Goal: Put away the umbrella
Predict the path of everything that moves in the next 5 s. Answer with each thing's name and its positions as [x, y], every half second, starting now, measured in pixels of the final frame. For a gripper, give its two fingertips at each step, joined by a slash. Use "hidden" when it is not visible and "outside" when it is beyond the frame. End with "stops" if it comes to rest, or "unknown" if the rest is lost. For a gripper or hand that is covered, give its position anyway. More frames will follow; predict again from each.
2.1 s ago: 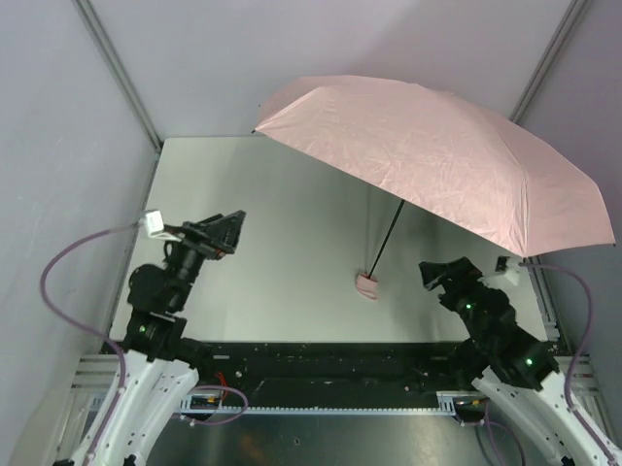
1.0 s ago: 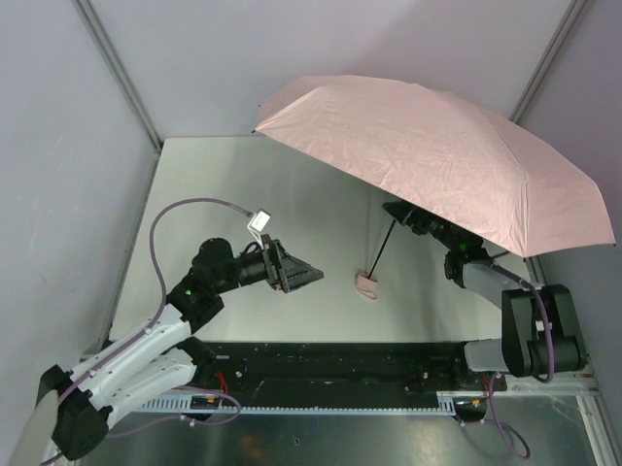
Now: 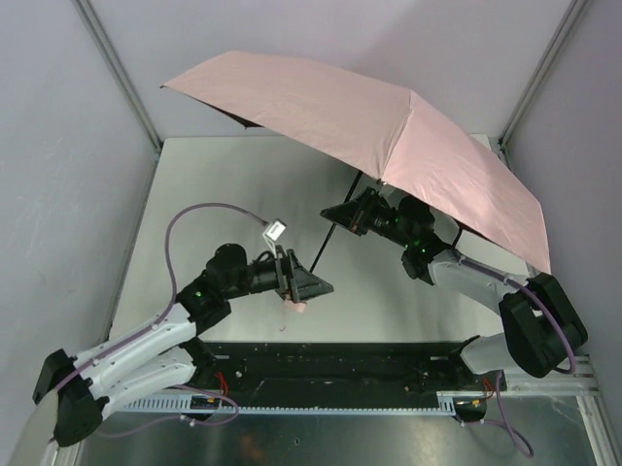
pink umbrella with black lining: [371, 151] [354, 154] [345, 163] [344, 151] [335, 140] [337, 138] [322, 148] [328, 151] [334, 153] [338, 143] [338, 145]
robot's left gripper: [319, 280]/[332, 286] [312, 267]/[321, 282] [327, 286]/[337, 296] [326, 286]/[327, 286] [324, 271]/[325, 271] [316, 272]/[343, 286] [341, 285]/[341, 285] [336, 288]/[337, 288] [337, 289]/[338, 289] [344, 284]/[345, 285] [346, 296]/[346, 296]
robot's right gripper: [321, 212]/[321, 213] [312, 235]/[312, 235] [312, 243]/[312, 242] [311, 230]/[322, 229] [313, 207]/[322, 209] [311, 219]/[312, 219] [307, 219]/[307, 219] [317, 161]/[321, 165] [339, 123]/[342, 133] [340, 122]/[340, 125] [331, 128]/[332, 131]

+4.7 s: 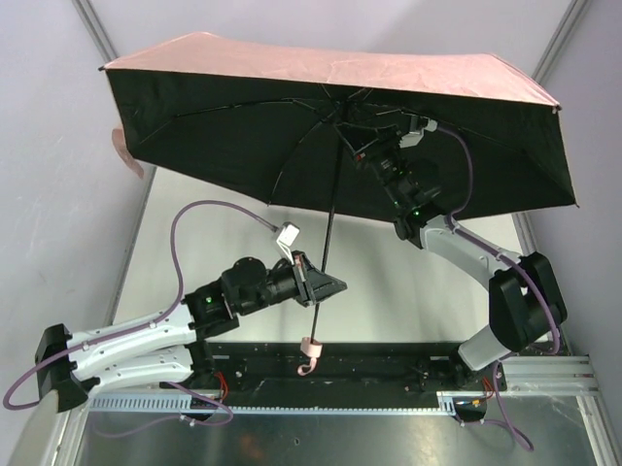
pink umbrella with black lining: [339, 140] [337, 148] [334, 155] [329, 145] [330, 136] [323, 139] [316, 141] [334, 144] [345, 141] [333, 161] [325, 184]
robot's left gripper: [345, 284]/[346, 284] [347, 303]/[347, 303] [341, 300]/[342, 300] [341, 293]/[341, 294] [342, 287]/[343, 287] [343, 283]/[343, 283] [335, 278]/[335, 278] [328, 270]/[329, 271] [333, 304]/[337, 307] [323, 266]/[323, 266] [310, 269]/[311, 269]
robot's right gripper: [337, 121]/[337, 125] [336, 132]/[338, 134] [340, 127]/[340, 128] [340, 122]/[338, 125] [342, 112]/[339, 117] [332, 105]/[332, 107] [311, 131]/[311, 132] [333, 141]/[334, 143] [333, 137]/[334, 139] [317, 173]/[319, 175] [297, 206]/[299, 208]

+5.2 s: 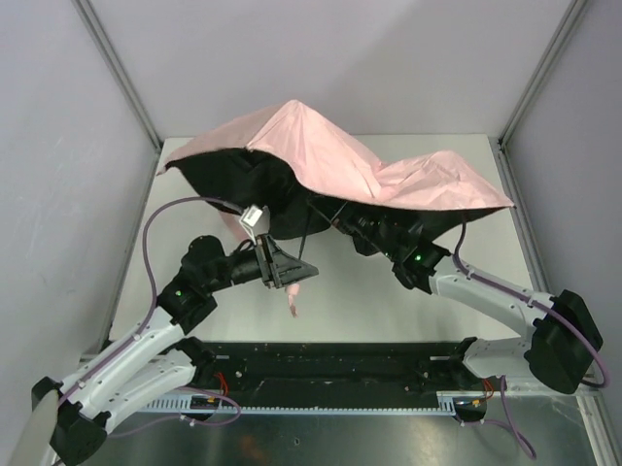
pink umbrella with black lining: [330, 184] [341, 176] [336, 190] [332, 178] [343, 174] [356, 183] [350, 192] [364, 206] [367, 216] [396, 192] [382, 211]
robot's left gripper: [311, 267]/[317, 269] [325, 273]/[328, 274] [327, 263]/[327, 263] [309, 240]/[317, 250] [301, 252]/[308, 261] [244, 243]/[255, 249] [254, 206]/[273, 202] [301, 220]/[315, 224] [283, 289]/[278, 331] [269, 334]/[249, 381] [235, 204]/[230, 256]
robot's right gripper: [310, 198]/[312, 200] [320, 188]/[322, 190] [313, 213]/[314, 215] [318, 198]/[319, 201] [317, 203]/[318, 204] [331, 208]/[333, 208] [319, 226]/[320, 226] [312, 234]/[313, 233] [346, 197]/[348, 193] [378, 170]/[380, 166] [362, 200]/[364, 195]

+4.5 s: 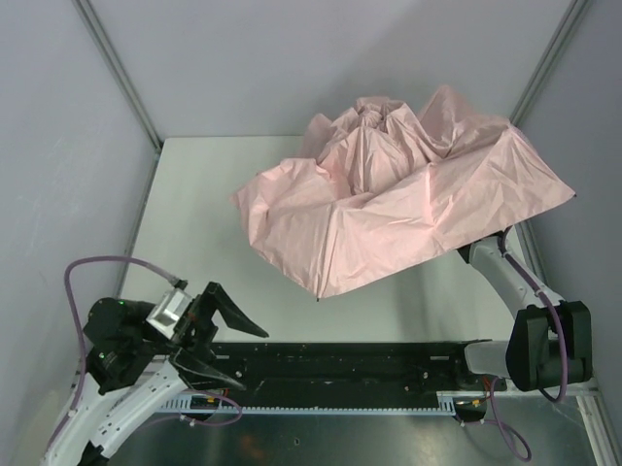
pink umbrella with black lining: [397, 191] [381, 212] [366, 232] [355, 245] [347, 251] [344, 258] [344, 265] [340, 264] [356, 239] [385, 216] [381, 216]
robot's left gripper: [268, 334]/[248, 382] [238, 202]/[235, 252] [304, 209]/[324, 218] [269, 225]/[287, 225] [311, 213]/[325, 225] [317, 212]/[317, 212] [302, 223]/[302, 223] [295, 221]/[296, 223] [226, 215]/[236, 235] [265, 231]/[281, 247] [296, 226]/[305, 235]
robot's right gripper: [378, 170]/[380, 166] [361, 201]/[363, 196] [336, 221]/[337, 216] [331, 227]/[333, 222] [321, 237]/[321, 232] [316, 251]/[316, 245] [314, 272]/[319, 253] [299, 269]/[300, 262] [343, 226]/[347, 221] [364, 215]/[369, 211] [350, 226]/[354, 222]

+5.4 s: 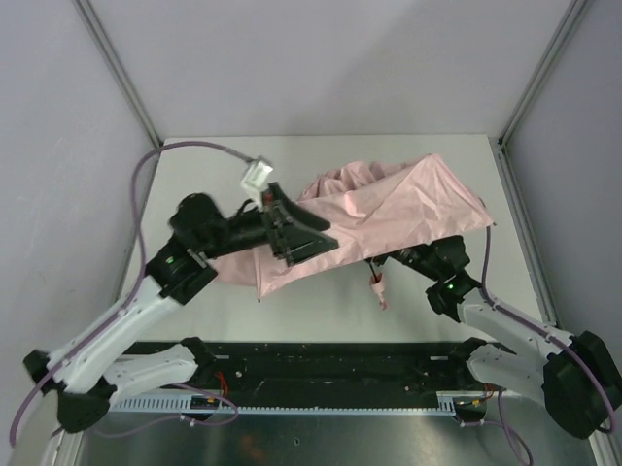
pink umbrella with black lining: [365, 221] [380, 217] [363, 228] [359, 229] [371, 225] [380, 227] [365, 235] [377, 228] [381, 223] stops
robot's left gripper: [331, 224]/[338, 241] [258, 237]/[270, 257] [329, 228]/[330, 228] [336, 221]/[349, 234] [274, 229]/[285, 254] [277, 242]/[299, 251] [350, 236]/[351, 237] [293, 236]/[305, 260] [285, 243]/[305, 258] [267, 236]/[293, 249] [295, 253]/[310, 262]
robot's right gripper: [342, 235]/[345, 231] [357, 227]/[360, 222] [328, 255]/[329, 250] [321, 262]/[321, 257] [348, 248]/[348, 244] [354, 258]/[353, 254] [330, 279]/[329, 274] [346, 254]/[345, 249] [348, 247]/[350, 244] stops

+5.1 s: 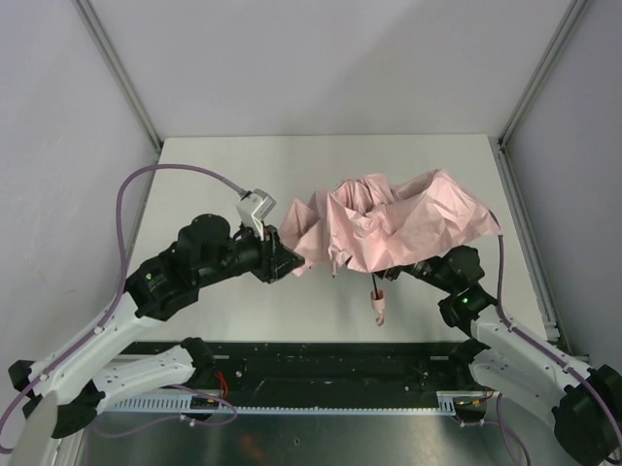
pink umbrella with black lining: [387, 224] [382, 218] [379, 213] [387, 208] [384, 209] [380, 206] [360, 216] [363, 230] [366, 245] [358, 254] [358, 254]
robot's left gripper: [298, 254]/[304, 258] [277, 235]/[300, 257] [331, 227]/[345, 251] [364, 238]/[390, 265] [374, 231]/[378, 235] [321, 207]/[321, 207] [321, 244]/[330, 252] [260, 237]/[278, 269] [302, 243]/[326, 262] [347, 219]/[350, 221] [292, 231]/[309, 253]
robot's right gripper: [351, 252]/[353, 248] [357, 248]/[358, 244] [347, 234]/[353, 232] [355, 230]/[361, 229] [353, 232]/[359, 231] [360, 229]/[366, 228] [348, 248]/[352, 244] [362, 243]/[364, 238] [364, 257]/[364, 251] [359, 276]/[357, 269] [364, 267]/[362, 260]

